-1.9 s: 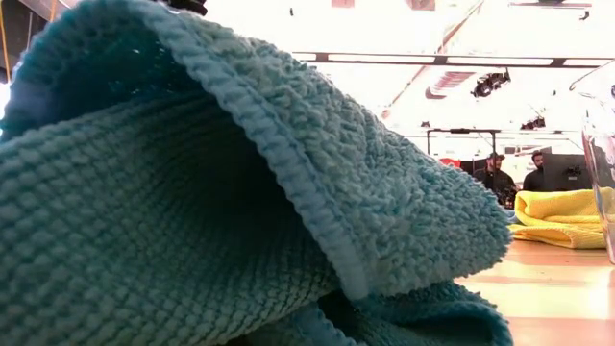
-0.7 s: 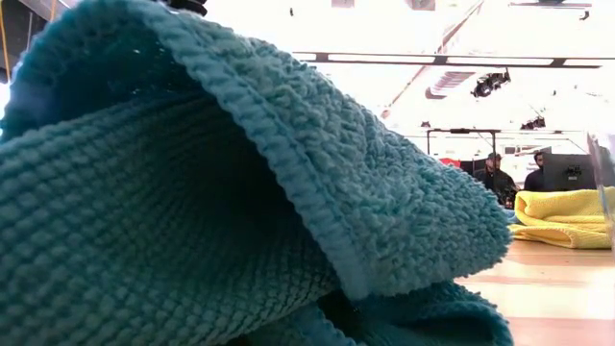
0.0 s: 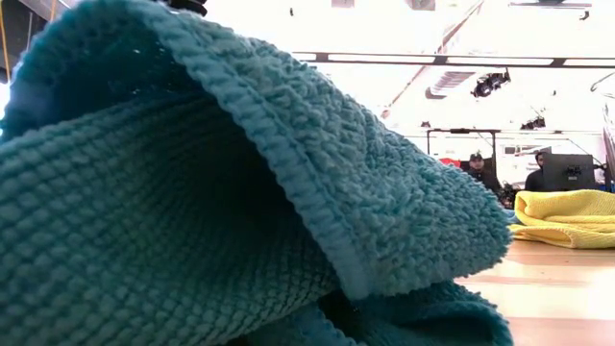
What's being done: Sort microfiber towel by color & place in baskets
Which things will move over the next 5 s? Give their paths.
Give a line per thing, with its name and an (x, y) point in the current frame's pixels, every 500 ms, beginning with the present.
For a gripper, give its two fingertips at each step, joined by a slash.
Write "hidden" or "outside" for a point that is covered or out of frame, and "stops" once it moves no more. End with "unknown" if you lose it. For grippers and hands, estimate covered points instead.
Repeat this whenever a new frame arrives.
yellow microfiber towel: (573, 219) (573, 219) (573, 219) (573, 219) (572, 219) (557, 215) (505, 197) hidden hidden hidden hidden
robot's left gripper: (205, 0)/outside (206, 0)/outside (209, 9)/outside (211, 11)/(211, 0) (212, 12)/(211, 4) (178, 10)/(177, 4) (171, 8)/(169, 2) (171, 7)/(169, 3) (170, 8)/(168, 4) (170, 8)/(168, 4) (167, 13)/(165, 8)
robot's right gripper: outside outside (604, 90)/outside (600, 196)/outside (605, 244)/outside (581, 243)/(584, 244) (491, 194)/(491, 195) (409, 87)/(409, 88) (354, 106)/(354, 106) (322, 162)/(322, 162) (314, 199)/(320, 199)

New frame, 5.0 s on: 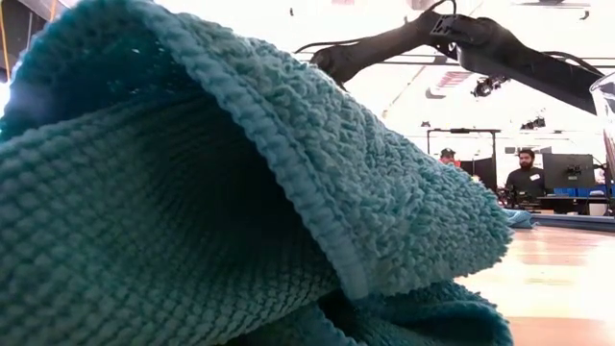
robot's left gripper: (167, 13)/(165, 8) (166, 14)/(164, 9) (166, 14)/(164, 9) (166, 14)/(164, 9) (166, 15)/(165, 9) (166, 15)/(165, 9) (166, 15)/(165, 9) (175, 28)/(175, 23) (206, 39)/(208, 34) (128, 89)/(132, 88) (14, 153)/(23, 153)
robot's right gripper: (314, 199)/(320, 199) (318, 163)/(329, 164) (316, 150)/(326, 151) (333, 209)/(343, 208) (329, 199)/(341, 199) (336, 200)/(350, 199) (335, 148)/(348, 150) (384, 103)/(397, 108) (451, 109)/(466, 119) (466, 123)/(480, 131) (463, 121)/(476, 130)

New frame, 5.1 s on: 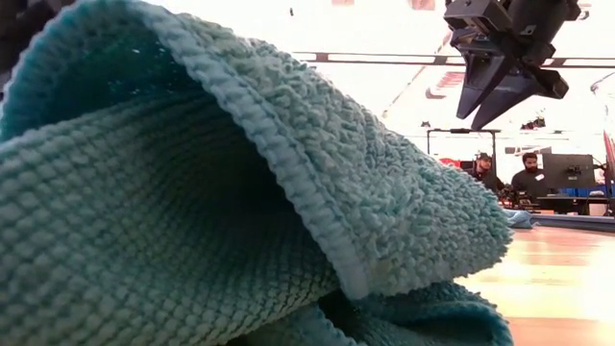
yellow microfiber towel: hidden hidden hidden (296, 50) (334, 38) (334, 40) (343, 48) (338, 54) (332, 123) hidden hidden
robot's left gripper: (4, 165)/(12, 166) outside (137, 81)/(137, 81) (245, 20)/(245, 20) outside outside outside outside (179, 0)/outside (174, 6)/outside (169, 4)/outside
robot's right gripper: (460, 120)/(473, 129) (452, 115)/(465, 125) (402, 74)/(412, 87) outside outside/(344, 9) (337, 1)/(341, 12) (342, 16)/(343, 20) (344, 19)/(345, 19) (330, 100)/(331, 101) (304, 178)/(309, 179) (299, 175)/(317, 181)

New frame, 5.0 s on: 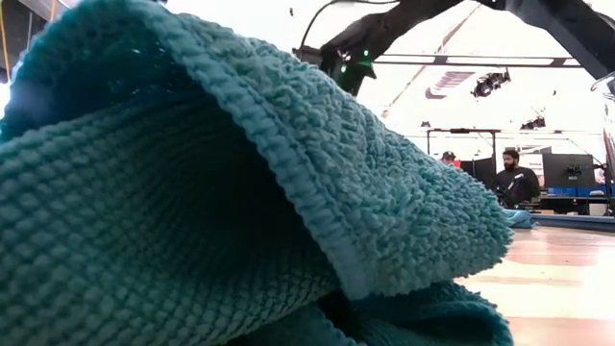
robot's left gripper: (169, 4)/outside (169, 5)/outside (170, 6)/outside (172, 13)/(171, 2) (172, 19)/(173, 10) (171, 21)/(173, 14) (171, 21)/(173, 14) (171, 21)/(173, 14) (170, 23)/(173, 16) (190, 26)/(192, 20) (210, 24)/(213, 17)
robot's right gripper: (299, 175)/(317, 181) (320, 125)/(337, 130) (323, 125)/(340, 131) (332, 127)/(350, 133) (323, 124)/(342, 129) (310, 166)/(329, 170) (307, 189)/(328, 193) (306, 144)/(326, 149) (328, 124)/(348, 127) (413, 105)/(437, 111) (454, 93)/(475, 109)

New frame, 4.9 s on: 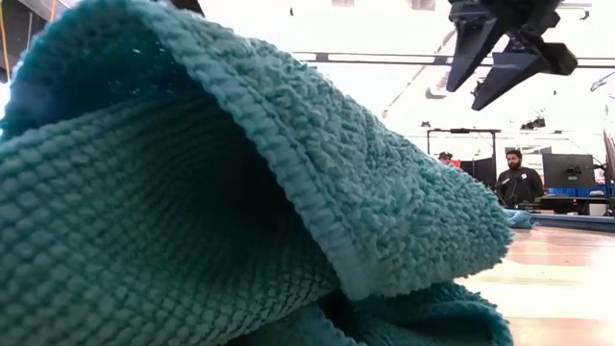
teal microfiber towel: (229, 196) (229, 196) (229, 196) (229, 196) (215, 205) (202, 180) (301, 82) (261, 49) (260, 62) (313, 53) (338, 55)
robot's left gripper: (204, 26)/(207, 20) (227, 23)/(228, 14) (211, 76)/(206, 58) (205, 94)/(196, 71) (163, 207)/(149, 198) (200, 41)/(200, 41) outside outside outside outside outside
robot's right gripper: (450, 93)/(473, 110) (456, 89)/(472, 106) (441, 71)/(454, 93) (437, 65)/(450, 89) (436, 64)/(449, 88) (418, 8)/(425, 46) outside outside outside outside outside

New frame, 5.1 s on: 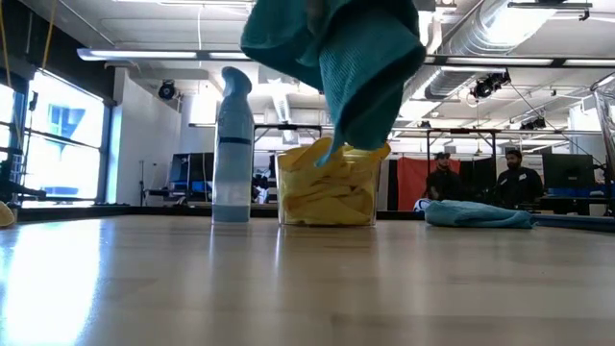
robot's right gripper: outside outside outside outside outside outside outside outside outside (287, 28)/(312, 46) (239, 86)/(263, 103)

